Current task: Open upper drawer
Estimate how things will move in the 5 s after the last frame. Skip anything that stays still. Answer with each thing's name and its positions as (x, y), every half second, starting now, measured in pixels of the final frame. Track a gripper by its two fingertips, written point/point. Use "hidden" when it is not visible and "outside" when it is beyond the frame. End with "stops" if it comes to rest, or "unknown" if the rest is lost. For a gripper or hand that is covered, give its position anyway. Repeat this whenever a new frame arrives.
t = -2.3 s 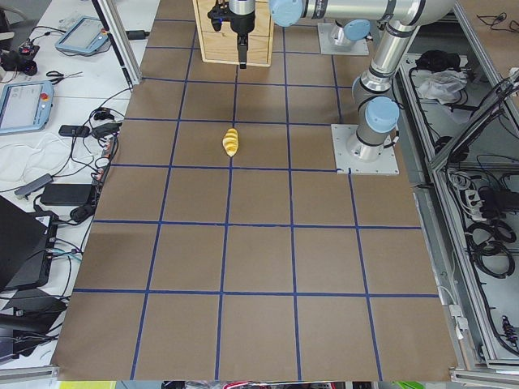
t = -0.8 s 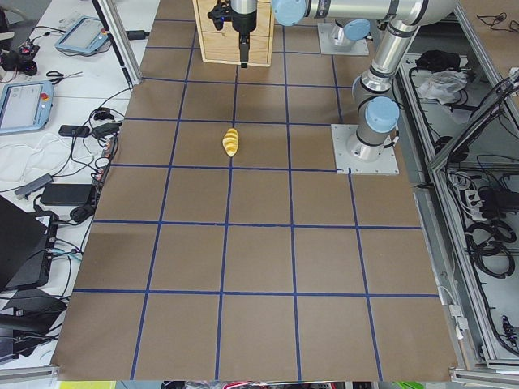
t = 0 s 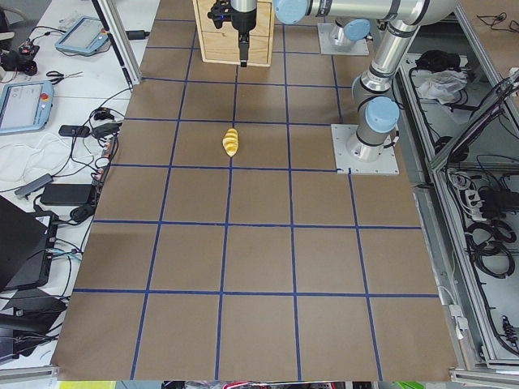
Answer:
black robot gripper: (243, 66)/(243, 62) (244, 67)/(244, 63) (245, 67)/(245, 63) (244, 65)/(244, 61) (240, 62)/(240, 58) (236, 58)/(236, 54) (234, 53)/(234, 49) (234, 47)/(234, 43) (234, 40)/(234, 37) stops

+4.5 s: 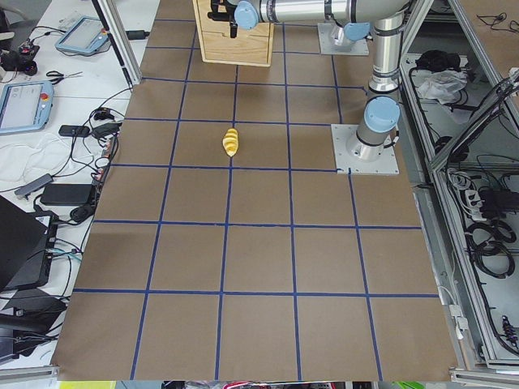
black robot gripper: (234, 37)/(234, 34) (234, 37)/(234, 34) (234, 37)/(234, 34) (234, 39)/(234, 36) (233, 40)/(233, 37) (232, 41)/(233, 38) (231, 42)/(232, 38) (229, 42)/(229, 39) (227, 43)/(227, 40) (226, 46)/(226, 43) (224, 49)/(224, 46)

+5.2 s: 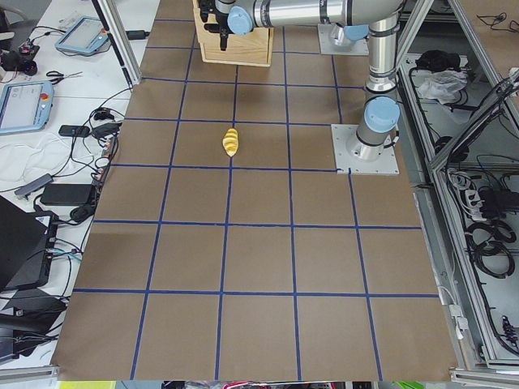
wooden drawer with black handle: (232, 19) (232, 21) (231, 23) (231, 25) (230, 27) (230, 29) stops
black robot gripper: (223, 50)/(223, 47) (221, 52)/(222, 49) (219, 54)/(220, 51) (217, 56)/(218, 53) (215, 59)/(216, 56) (214, 61)/(215, 58) (213, 64)/(213, 60) (213, 65)/(213, 61) (215, 62)/(216, 59) (218, 60)/(218, 56) (222, 64)/(223, 60)

